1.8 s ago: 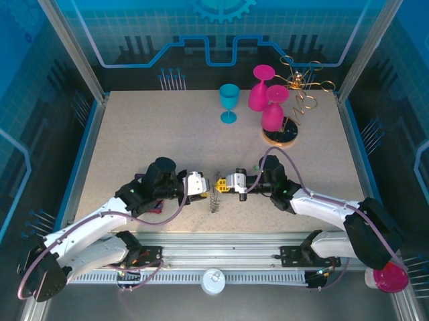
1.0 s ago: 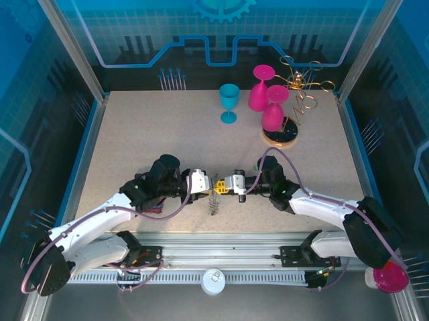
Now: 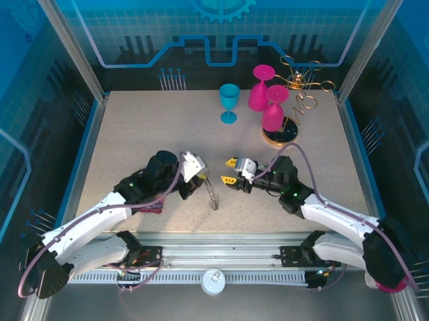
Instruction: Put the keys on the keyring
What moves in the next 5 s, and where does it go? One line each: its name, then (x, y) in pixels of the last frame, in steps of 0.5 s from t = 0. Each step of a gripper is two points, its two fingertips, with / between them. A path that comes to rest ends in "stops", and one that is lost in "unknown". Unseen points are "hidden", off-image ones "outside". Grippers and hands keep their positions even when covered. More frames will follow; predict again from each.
metal disc with keyrings: (209, 189) (196, 186) (192, 188) (194, 191) (194, 190) (195, 191) (195, 192) (194, 193) (194, 193) (204, 194) (210, 197)
robot's left gripper: (204, 177)/(205, 177) (190, 170)/(190, 170) (192, 177)/(192, 177) (194, 183)/(194, 183) (195, 184)/(195, 184) (194, 187)/(194, 187) (194, 186)/(194, 186) (194, 187)/(194, 186) (190, 189)/(195, 182) (178, 161)/(193, 162) (204, 177)/(207, 188)
robot's right gripper: (222, 176)/(226, 165) (215, 187)/(218, 178) (200, 194)/(204, 183) (196, 194)/(200, 184) (197, 191)/(198, 188) (200, 193)/(203, 186) (198, 194)/(201, 187) (195, 190)/(197, 184) (196, 187)/(196, 187) (205, 184)/(205, 184) (213, 186)/(213, 185)

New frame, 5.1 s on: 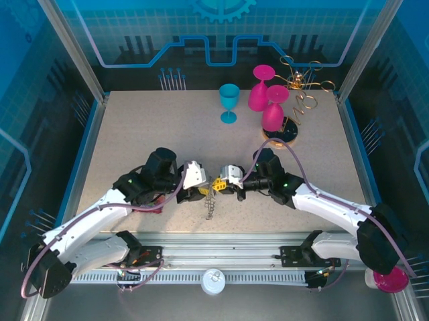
robot's left gripper: (206, 181)/(208, 191) (211, 188)/(211, 188) (211, 189)/(211, 189) (212, 187)/(212, 187) (212, 186)/(212, 186) (213, 186)/(213, 186) (214, 185)/(214, 186) (211, 180)/(213, 187) (212, 186)/(212, 186) stops
robot's right gripper: (214, 187)/(214, 186) (214, 187)/(214, 187) (219, 188)/(220, 179) (218, 189)/(219, 183) stops

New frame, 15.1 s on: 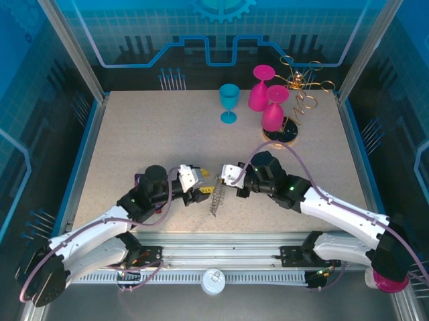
metal disc with keyrings: (217, 195) (203, 191) (188, 187) (208, 198) (213, 199) stops
robot's left gripper: (209, 175)/(214, 187) (167, 152)/(183, 160) (150, 154)/(168, 154) (157, 157)/(174, 157) (159, 156)/(176, 154) (162, 160)/(178, 156) stops
robot's right gripper: (222, 178)/(222, 178) (200, 174)/(200, 174) (205, 182)/(205, 182) (239, 194)/(239, 192) (239, 190)/(241, 183) (224, 205)/(227, 202) (220, 208)/(223, 206) (222, 213)/(226, 211) (223, 216)/(227, 214) stops

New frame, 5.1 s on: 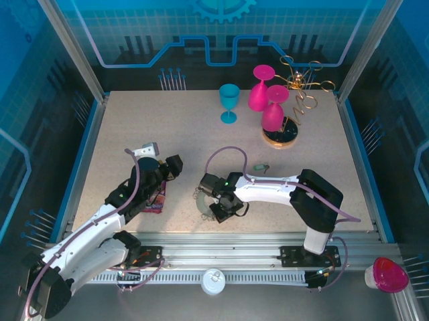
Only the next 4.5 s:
metal disc with keyrings: (214, 199) (220, 193) (223, 188) (216, 187) (213, 190) (213, 190) (214, 191) (215, 192) (214, 195) (214, 199)
robot's left gripper: (162, 162)/(177, 157) (160, 158)/(176, 157) (182, 153)/(194, 161) (205, 164)/(209, 173) (210, 171)/(211, 178) (212, 179)/(212, 181) (211, 181)/(211, 181) (210, 181)/(210, 181) (209, 185)/(209, 185) (210, 187)/(211, 188)
robot's right gripper: (224, 216)/(224, 216) (223, 199)/(223, 199) (226, 176)/(227, 176) (220, 175)/(220, 175) (216, 177)/(216, 177) (214, 179)/(214, 178) (216, 184)/(217, 172) (226, 179)/(227, 173) (219, 185)/(219, 178) (216, 189)/(216, 183)

